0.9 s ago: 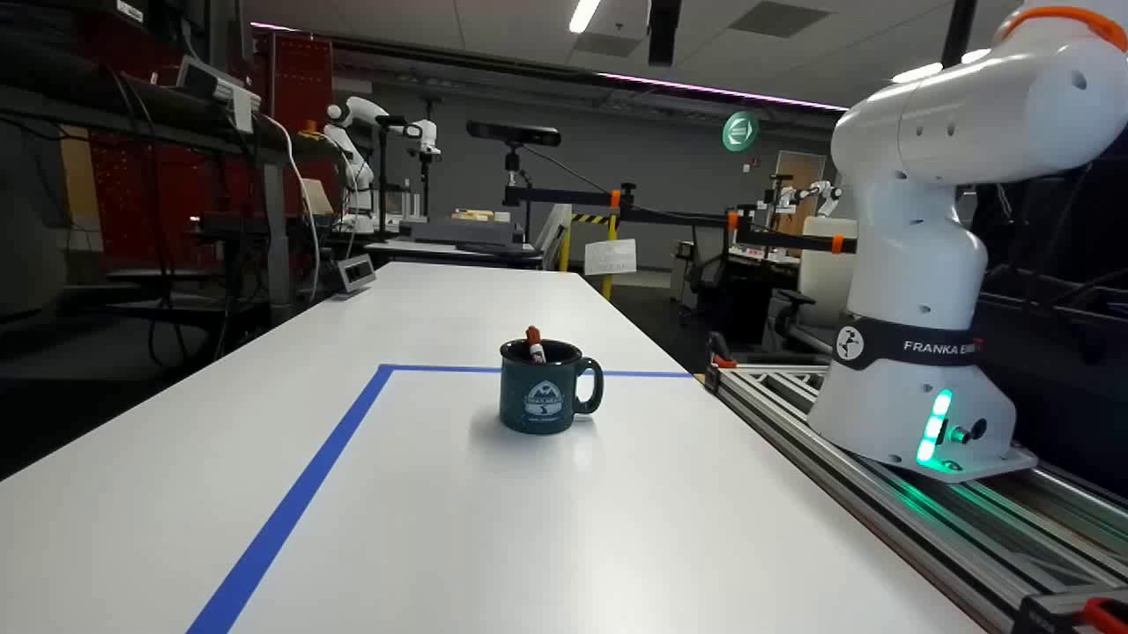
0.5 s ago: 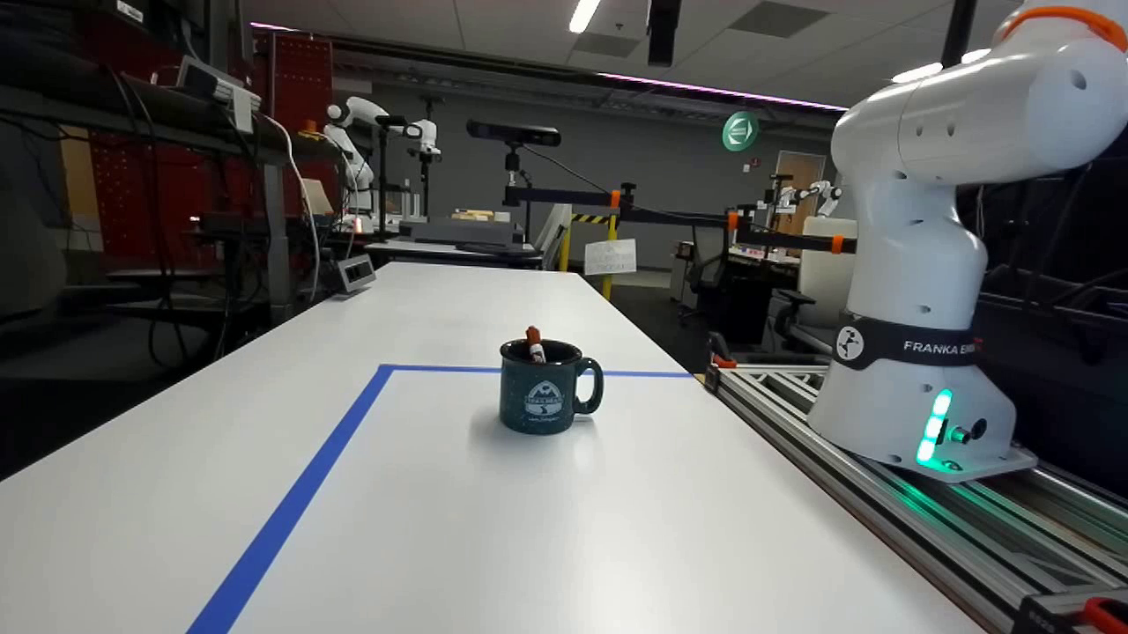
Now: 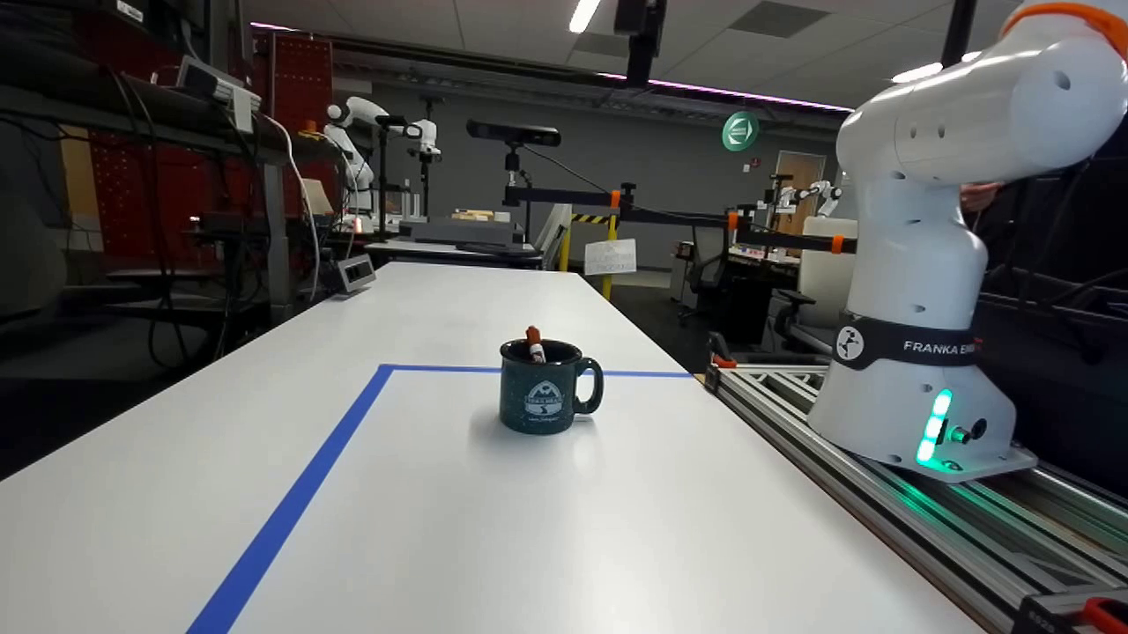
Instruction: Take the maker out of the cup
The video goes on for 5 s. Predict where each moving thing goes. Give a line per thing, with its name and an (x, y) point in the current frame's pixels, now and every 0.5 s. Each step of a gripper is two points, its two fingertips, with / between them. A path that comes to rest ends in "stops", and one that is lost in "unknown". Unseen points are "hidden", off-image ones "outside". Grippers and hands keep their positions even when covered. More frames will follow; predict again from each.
gripper: (633, 92)/(626, 43) (584, 147)/(542, 122) (560, 170)/(502, 154) (590, 220)/(527, 220) (590, 258)/(524, 262) (586, 267)/(519, 270) (578, 287)/(510, 289) (568, 310)/(501, 309) (557, 330)/(504, 328) (545, 346)/(528, 346) (551, 350)/(528, 351)

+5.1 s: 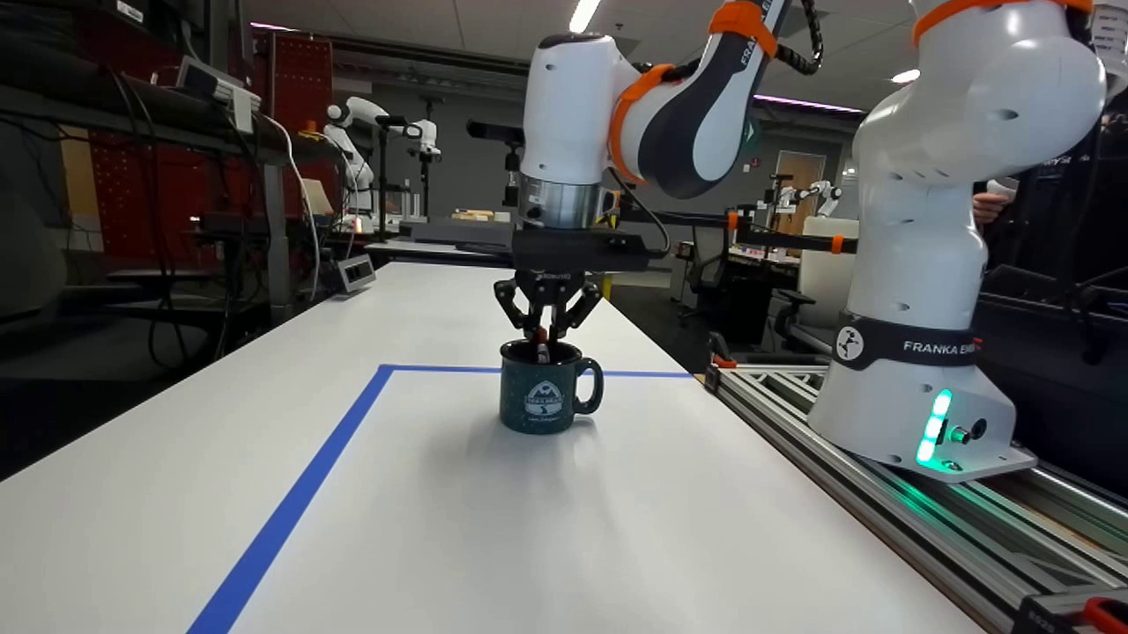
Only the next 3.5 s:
marker with red cap: (545, 370) (536, 363) (517, 315) (476, 262) (459, 305) (455, 356) (449, 381) (440, 386)
gripper: (549, 352)/(533, 353) (541, 347)/(527, 347) (528, 297)/(514, 295) (486, 244)/(473, 240) (476, 296)/(464, 293) (473, 348)/(462, 344) (467, 374)/(456, 371) (479, 367)/(441, 356)

